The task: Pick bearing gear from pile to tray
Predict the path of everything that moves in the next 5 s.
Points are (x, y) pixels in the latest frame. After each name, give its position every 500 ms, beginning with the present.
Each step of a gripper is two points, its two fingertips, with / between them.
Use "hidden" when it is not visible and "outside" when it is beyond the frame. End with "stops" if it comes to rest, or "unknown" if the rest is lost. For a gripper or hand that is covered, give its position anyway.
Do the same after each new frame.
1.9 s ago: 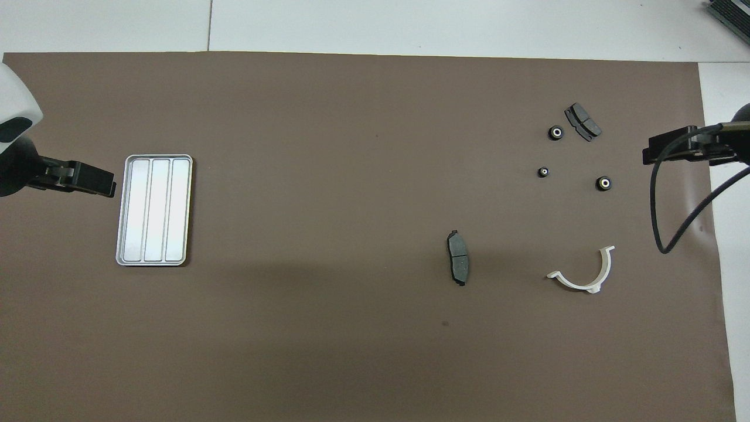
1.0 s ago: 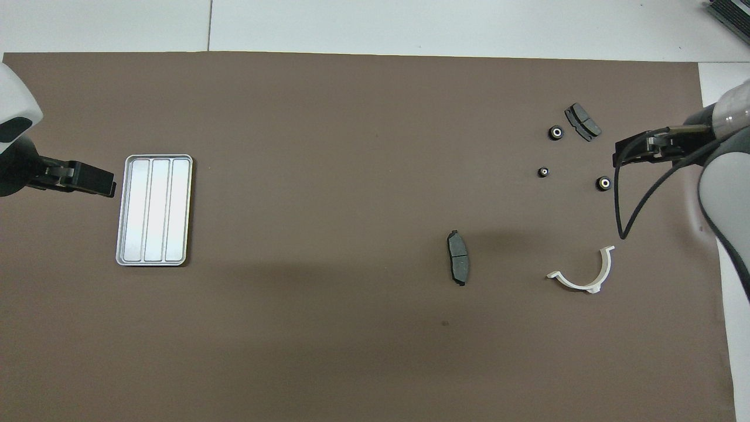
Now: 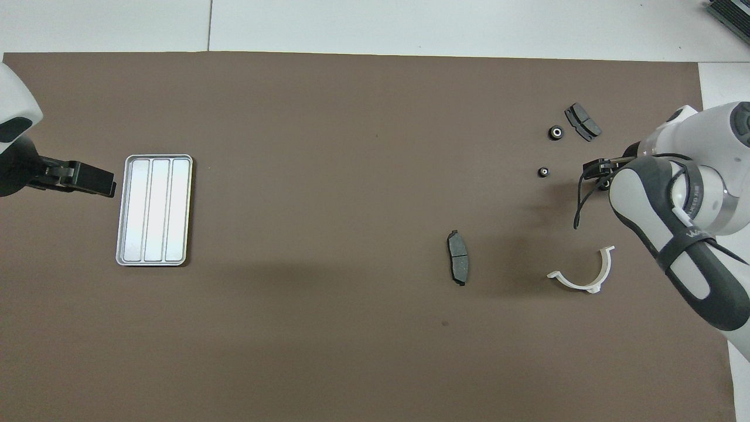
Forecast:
black bearing gear: (604, 183) hidden hidden hidden hidden hidden hidden hidden hidden (319, 200) (319, 200)
robot's left gripper: (106, 188)/(42, 181) (106, 188)/(42, 181) (106, 188)/(42, 181) (106, 188)/(42, 181) (106, 188)/(42, 181) (106, 188)/(42, 181) (106, 188)/(42, 181) (107, 187)/(42, 181) (138, 170)/(80, 169) (263, 169)/(219, 184) (315, 174)/(279, 196)
robot's right gripper: (624, 173)/(587, 175) (621, 175)/(587, 176) (613, 179)/(589, 180) (611, 186)/(596, 186) (590, 175)/(574, 177) (489, 162)/(473, 165) (401, 169)/(385, 174) (335, 194)/(319, 199) (355, 182)/(315, 188) (479, 124)/(439, 128) (552, 138)/(521, 140)

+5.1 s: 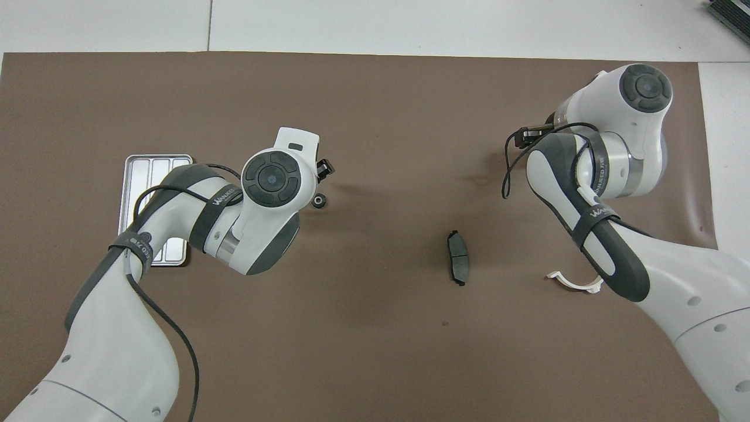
black bearing gear: (319, 200) hidden hidden hidden (237, 179) (169, 185) (156, 211) (162, 226) stops
robot's left gripper: (316, 174)/(281, 196) (328, 183)/(301, 201) (326, 188)/(304, 203) (321, 191)/(308, 200) (245, 170)/(230, 178) (149, 182)/(132, 187) (161, 213)/(145, 217) (165, 219)/(144, 224) (181, 203)/(138, 214) (268, 162)/(229, 183) (317, 162)/(283, 184)
robot's right gripper: (553, 142)/(521, 144) (558, 166)/(533, 166) (557, 175)/(538, 175) (551, 177)/(540, 177) (530, 166)/(520, 167) (420, 172)/(410, 175) (331, 191)/(321, 195) (313, 202)/(286, 207) (397, 153)/(353, 156) (538, 118)/(496, 123) (582, 128)/(546, 131)

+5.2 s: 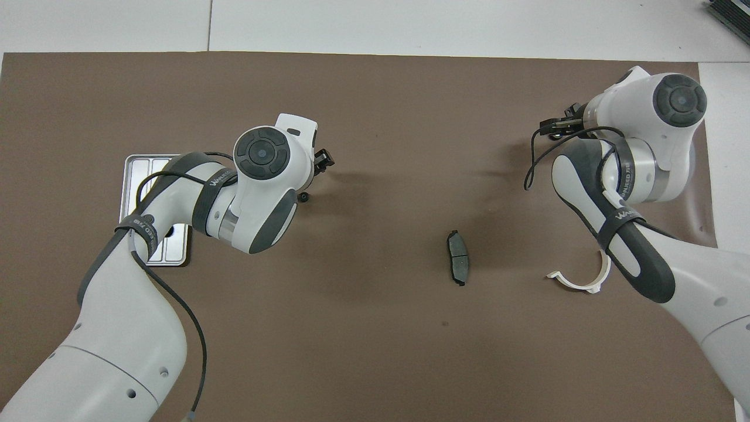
small black bearing gear: (305, 197) hidden hidden hidden hidden hidden (152, 187) (152, 189) hidden hidden (152, 189)
black bearing gear: (555, 132) (555, 132) (555, 132) (555, 132) (555, 132) hidden hidden hidden (309, 189) hidden hidden
robot's left gripper: (316, 174)/(285, 192) (312, 183)/(290, 196) (312, 188)/(296, 197) (303, 191)/(294, 196) (187, 161)/(176, 166) (139, 175)/(129, 178) (156, 184)/(133, 188) (163, 168)/(117, 177) (270, 162)/(230, 182) (322, 178)/(287, 198) (314, 170)/(287, 185)
robot's right gripper: (582, 126)/(546, 128) (575, 128)/(543, 129) (572, 134)/(547, 133) (565, 135)/(551, 133) (538, 134)/(524, 133) (425, 141)/(410, 145) (321, 174)/(305, 178) (316, 191)/(276, 196) (425, 143)/(371, 145) (614, 147)/(553, 142) (642, 172)/(581, 166)

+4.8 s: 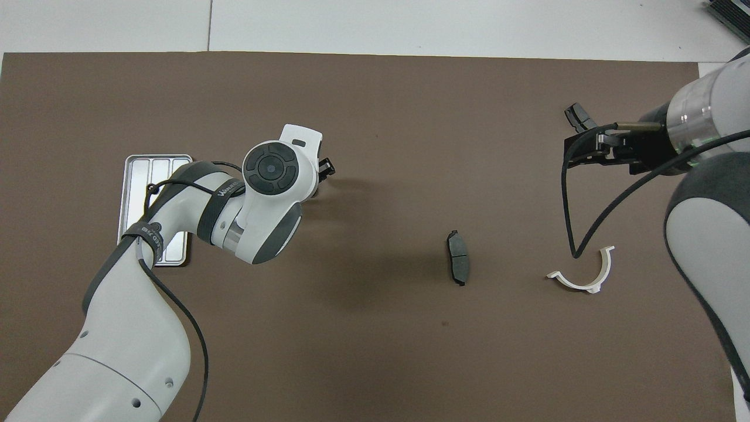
black bearing gear: hidden hidden hidden hidden hidden (213, 173) (145, 209) (135, 231) (141, 237) stops
robot's left gripper: (316, 172)/(287, 189) (315, 171)/(289, 185) (313, 175)/(295, 186) (316, 177)/(297, 187) (308, 182)/(295, 189) (205, 166)/(188, 172) (128, 201)/(111, 204) (142, 225)/(123, 226) (139, 208)/(92, 207) (158, 200)/(108, 191) (118, 190)/(59, 183)
robot's right gripper: (632, 171)/(571, 165) (644, 171)/(583, 165) (649, 176)/(588, 171) (648, 177)/(586, 172) (658, 175)/(596, 171) (686, 170)/(624, 170) stops

